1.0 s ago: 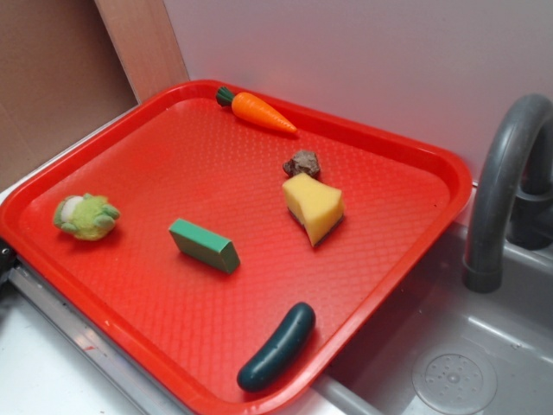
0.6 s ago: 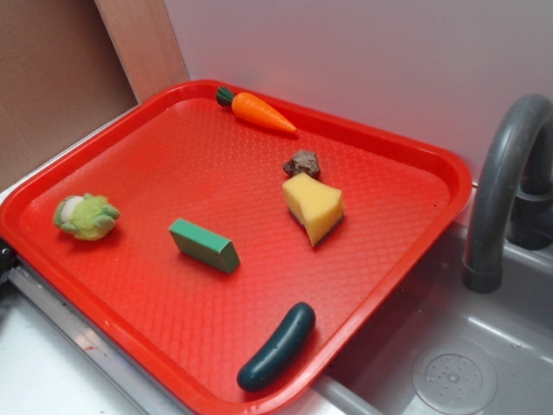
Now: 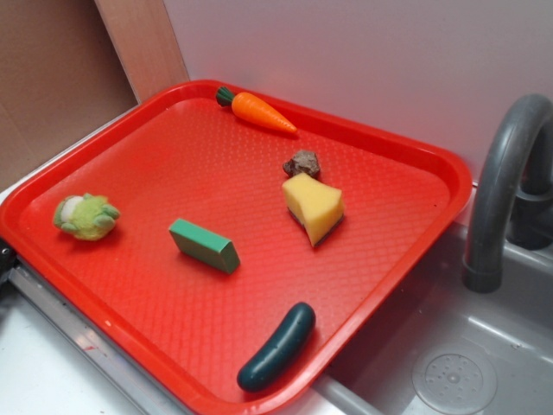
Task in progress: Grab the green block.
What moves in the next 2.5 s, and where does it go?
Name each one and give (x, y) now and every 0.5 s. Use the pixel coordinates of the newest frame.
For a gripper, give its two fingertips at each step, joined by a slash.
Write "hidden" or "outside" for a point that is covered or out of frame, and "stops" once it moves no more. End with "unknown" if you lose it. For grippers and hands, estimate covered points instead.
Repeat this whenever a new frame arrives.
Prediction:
robot's right gripper: outside outside (91, 76)/(44, 117) (165, 150)/(116, 189) (189, 193)/(142, 232) (211, 221)/(165, 263)

